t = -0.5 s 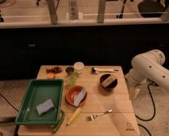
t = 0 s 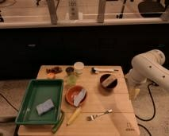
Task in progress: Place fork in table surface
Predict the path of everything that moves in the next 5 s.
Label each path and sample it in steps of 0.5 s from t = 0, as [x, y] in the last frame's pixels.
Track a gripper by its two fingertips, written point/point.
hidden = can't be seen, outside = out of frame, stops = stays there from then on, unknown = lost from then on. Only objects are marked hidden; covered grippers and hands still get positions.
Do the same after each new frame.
robot's right gripper: [132, 99]/[127, 80] [132, 99]/[127, 80] [132, 99]/[127, 80] [130, 104]/[123, 84] [127, 107]/[120, 88] [126, 111]/[118, 92] [124, 113]/[114, 94] [121, 115]/[110, 97] [118, 117]/[107, 99] [114, 118]/[102, 101] [113, 119]/[102, 102]

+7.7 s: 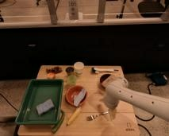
robot's right gripper: [112, 119]/[101, 103] [112, 119]/[102, 103] [113, 119]/[102, 103] [114, 120]/[103, 103] [114, 120]/[104, 103] [115, 120]/[104, 103] [114, 121]/[104, 104] [110, 123]/[100, 105] [107, 124]/[96, 107] [104, 123]/[96, 110] [100, 118]/[98, 114]

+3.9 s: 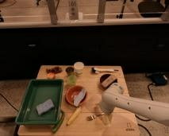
metal fork: [100, 115] [100, 115] [100, 115] [100, 115] [100, 114] [100, 113] [101, 112] [101, 112] [100, 112] [98, 113] [97, 115]
robot's right gripper: [108, 124]/[97, 107] [105, 124]/[96, 109] [101, 118]/[98, 114] [100, 117]/[99, 116] [99, 117]/[99, 116] [101, 114]/[100, 113] [103, 112]/[102, 111] [103, 112]/[102, 111] [102, 113]/[101, 112] [100, 114]/[99, 113] [98, 117]/[97, 116]

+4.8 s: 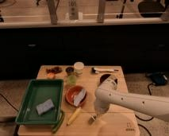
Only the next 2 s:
robot's right gripper: [98, 116]/[98, 115] [98, 118]/[97, 117] [97, 118]/[96, 117] [101, 123]/[93, 114] [104, 125]/[91, 111]

